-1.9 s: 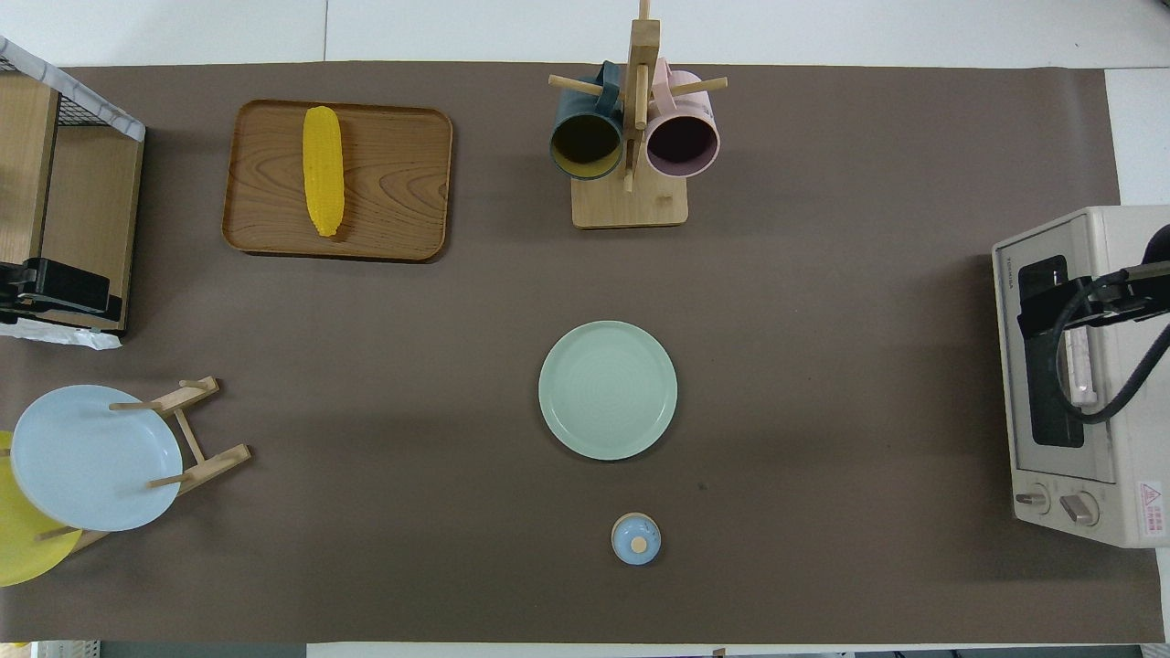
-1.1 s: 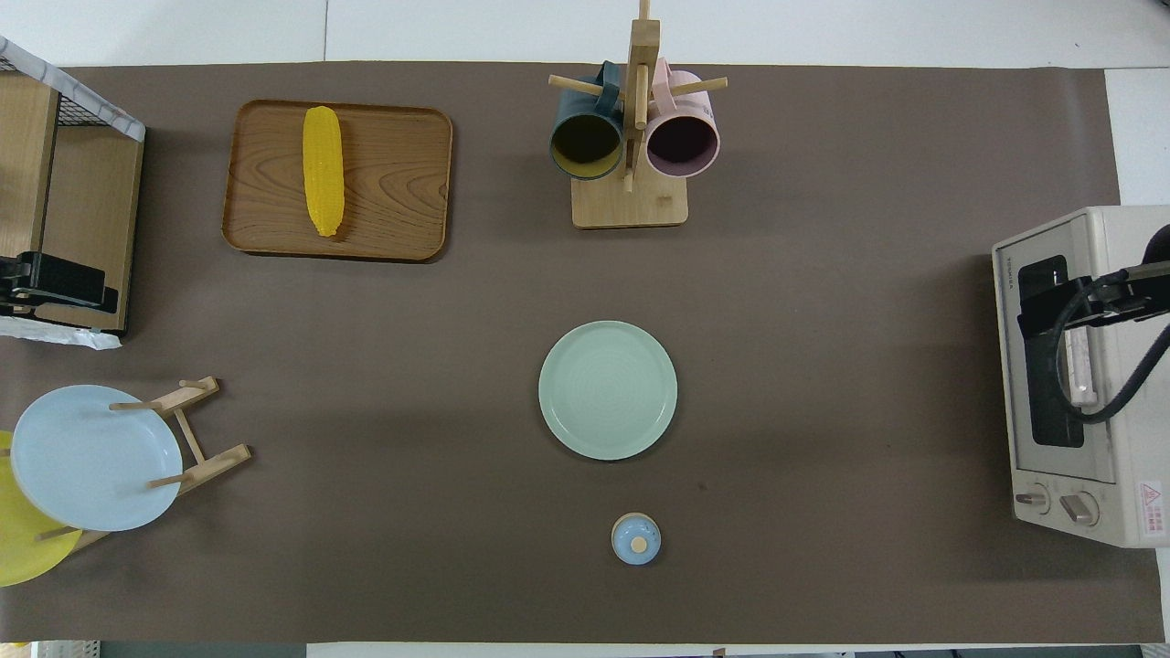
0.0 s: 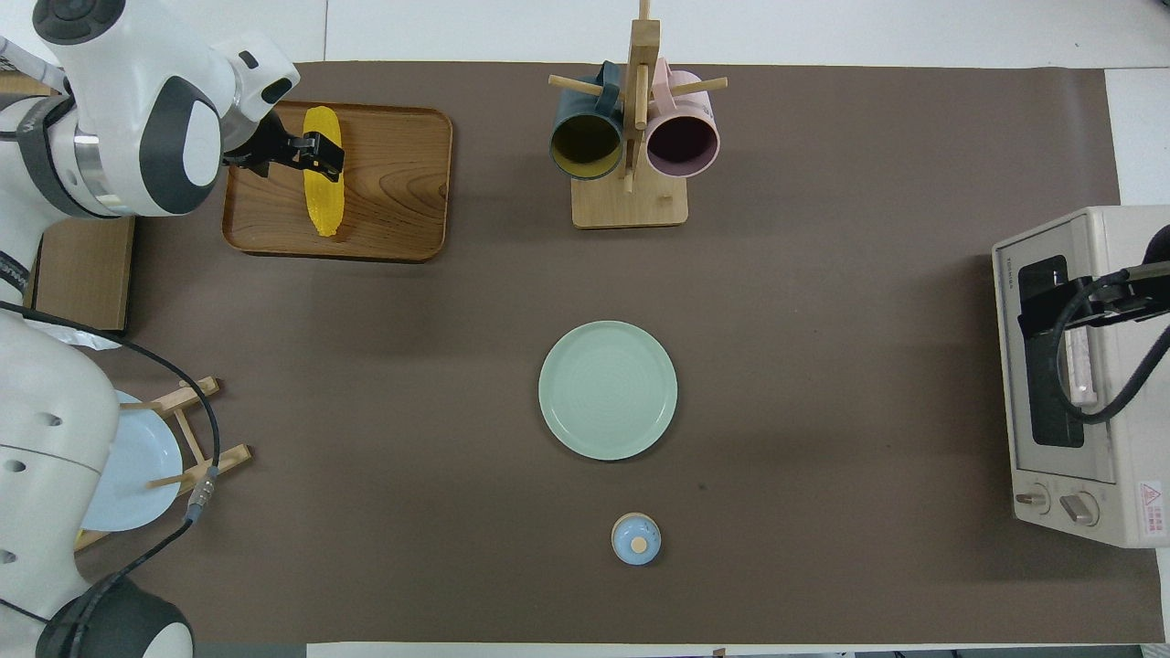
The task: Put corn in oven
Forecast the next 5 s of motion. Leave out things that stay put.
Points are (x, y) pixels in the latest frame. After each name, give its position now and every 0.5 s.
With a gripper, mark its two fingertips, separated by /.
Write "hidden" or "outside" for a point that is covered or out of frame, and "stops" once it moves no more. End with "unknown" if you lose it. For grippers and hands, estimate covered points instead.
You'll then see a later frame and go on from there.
yellow corn cob: (324, 170) (324, 170) (321, 172) (335, 189) (447, 278) (567, 377) (583, 379) (593, 383) stops
oven door with glass window: (1053, 347) (1053, 347) (1053, 347) (1053, 347) (1053, 347) (1042, 348) (994, 353) (960, 356) (949, 358) stops
robot's left gripper: (332, 166)/(267, 162) (338, 157)/(276, 154) (339, 160)/(293, 157) (333, 152)/(297, 153) (478, 270)/(436, 272) (590, 354)/(551, 352) (604, 352)/(568, 349) (616, 354)/(555, 350) (514, 291)/(440, 296) (235, 231)/(147, 233) (132, 260)/(36, 264)
robot's right gripper: (1134, 308)/(1030, 326) (1139, 317)/(1044, 332) (1045, 333)/(1033, 335) (1067, 347)/(1067, 347) (1083, 351)/(1082, 351) (1068, 351)/(1067, 351) (972, 351)/(971, 351) (890, 347)/(889, 348) (868, 339)/(866, 340) (768, 311)/(714, 325) (595, 355)/(523, 356)

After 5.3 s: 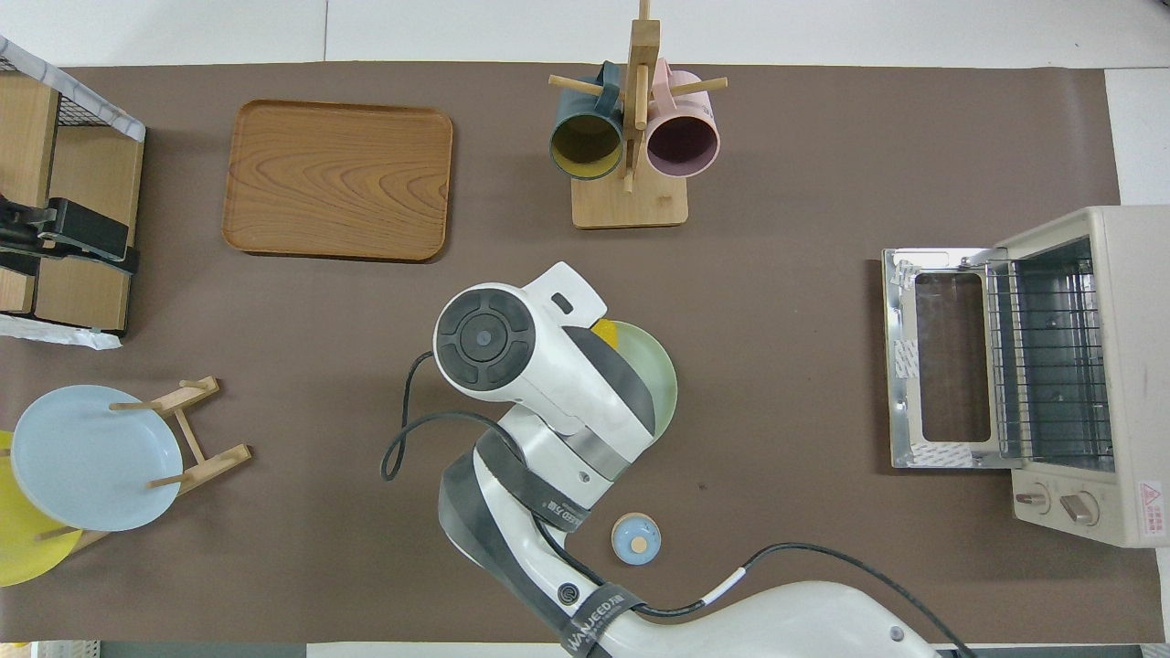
yellow corn cob: (596, 386) (606, 379) (616, 373) (622, 369) hidden hidden hidden hidden hidden hidden hidden
pale green plate: (607, 389) (611, 383) (614, 376) (690, 367) (855, 354) (1020, 341) hidden hidden hidden hidden (1055, 345)
robot's left gripper: (113, 251)/(16, 254) (55, 244)/outside (27, 229)/outside (33, 214)/outside (107, 217)/(12, 222) (143, 208)/(56, 213) (143, 207)/(55, 212) (143, 206)/(55, 211) (142, 219)/(53, 223) (119, 264)/(26, 268) (118, 286)/(24, 290)
robot's right gripper: (565, 363)/(500, 362) (563, 372)/(531, 371) (555, 378)/(549, 378) (602, 337)/(600, 337) (789, 313)/(787, 313) (918, 345)/(916, 345) (961, 351)/(958, 351) (977, 354)/(975, 355) (994, 355)/(979, 357) (964, 352)/(929, 358) (885, 374)/(885, 374)

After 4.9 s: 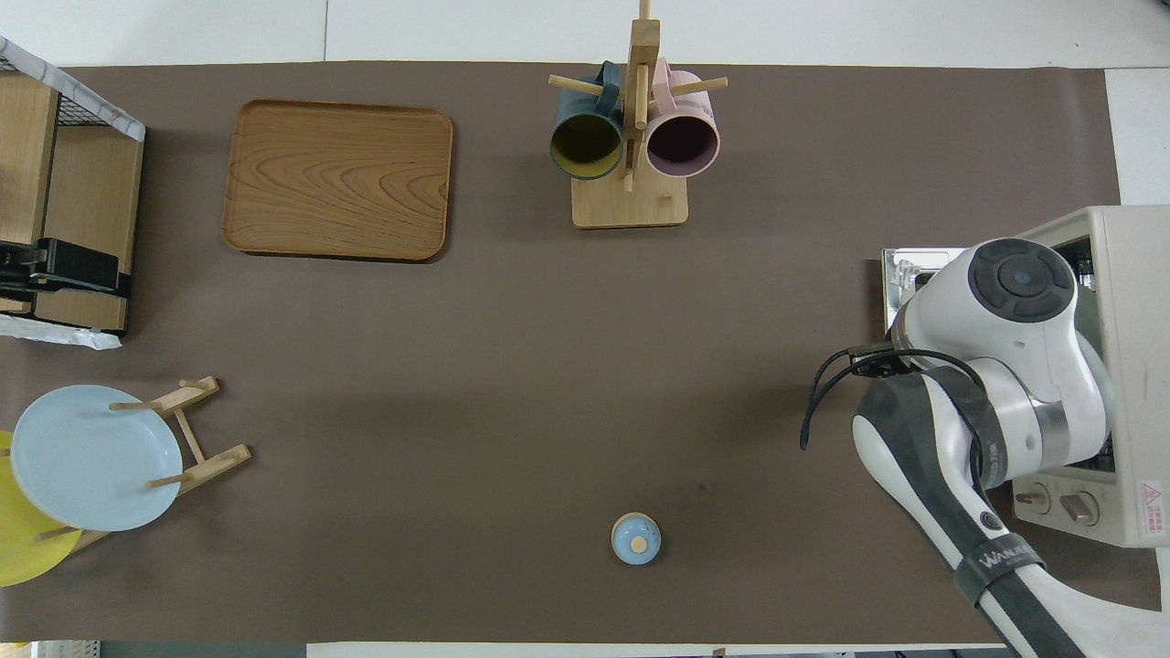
pale green plate: (1055, 345) (1055, 345) (1055, 345) (1055, 345) hidden (1102, 345) stops
oven door with glass window: (949, 358) (949, 358) (949, 358) (966, 355) (1012, 350) (1053, 347) stops
robot's right gripper: (890, 370)/(888, 370) (874, 386)/(873, 386) (878, 391)/(877, 391) (895, 388)/(894, 388) (1035, 380)/(1035, 380) (1100, 369)/(1099, 369) (1108, 359)/(1083, 365) (1116, 346)/(1082, 353) (1137, 325)/(1034, 344) (1145, 321)/(1041, 336) (1155, 320)/(1050, 334)

